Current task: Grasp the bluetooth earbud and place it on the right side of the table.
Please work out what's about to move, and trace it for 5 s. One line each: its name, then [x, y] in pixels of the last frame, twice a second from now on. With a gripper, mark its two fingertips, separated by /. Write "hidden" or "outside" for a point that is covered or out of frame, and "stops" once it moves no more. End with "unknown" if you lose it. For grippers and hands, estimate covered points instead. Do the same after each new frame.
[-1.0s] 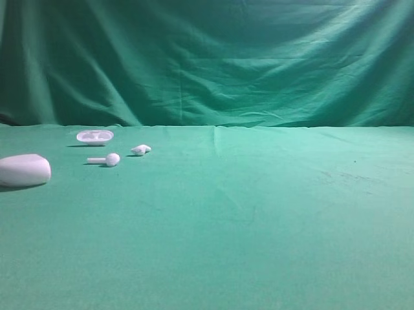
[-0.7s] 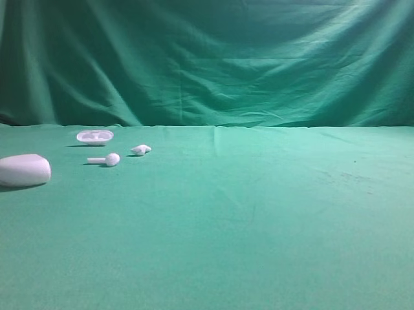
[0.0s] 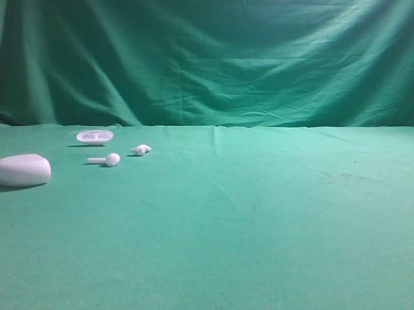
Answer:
white bluetooth earbud: [141, 150] [141, 150] [141, 150] [141, 150] [141, 150] [141, 150] [141, 150] [144, 149] [149, 149] [166, 86] [227, 1]
black robot gripper: outside outside outside outside [210, 56]/[222, 57] [123, 112]/[180, 114] [119, 141]/[167, 142] [126, 154]/[161, 153] [140, 154]/[159, 152] [160, 89]/[175, 89] [220, 2]/[236, 2]

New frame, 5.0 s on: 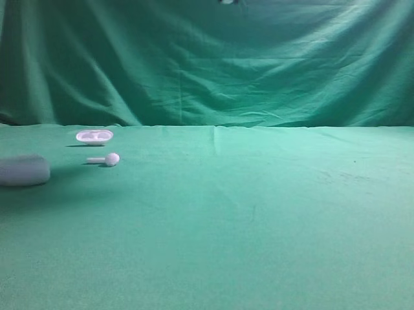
white bluetooth earbud: [227, 1] [317, 3] hidden hidden [411, 167] stops
black robot gripper: [220, 2]/[236, 2] [309, 3]/[326, 3] outside [409, 147]/[413, 147] [389, 136]/[413, 136] outside outside outside outside outside outside

